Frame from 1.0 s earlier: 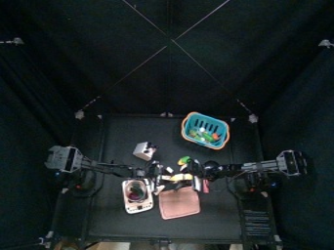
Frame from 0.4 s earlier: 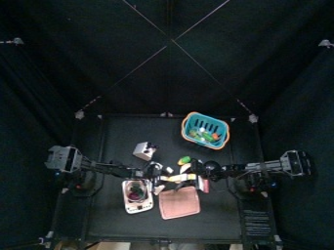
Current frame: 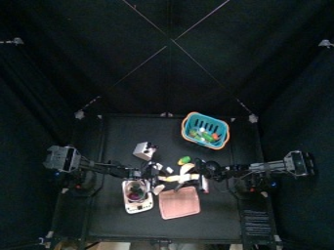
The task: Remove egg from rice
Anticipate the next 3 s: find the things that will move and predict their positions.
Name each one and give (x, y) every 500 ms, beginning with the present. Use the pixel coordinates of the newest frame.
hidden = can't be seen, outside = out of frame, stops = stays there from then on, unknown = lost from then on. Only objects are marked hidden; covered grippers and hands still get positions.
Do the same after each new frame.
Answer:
yellow toy egg slice: (169, 178) (169, 178) (168, 178) (167, 179) (167, 178) (165, 173) (161, 168)
white toy rice block: (190, 177) (190, 177) (191, 178) (200, 190) (202, 196) (186, 192) (167, 191)
robot's left gripper: (166, 180) (166, 180) (165, 180) (164, 180) (163, 181) (159, 177) (155, 170)
robot's right gripper: (188, 177) (188, 178) (191, 179) (202, 190) (207, 197) (191, 193) (171, 193)

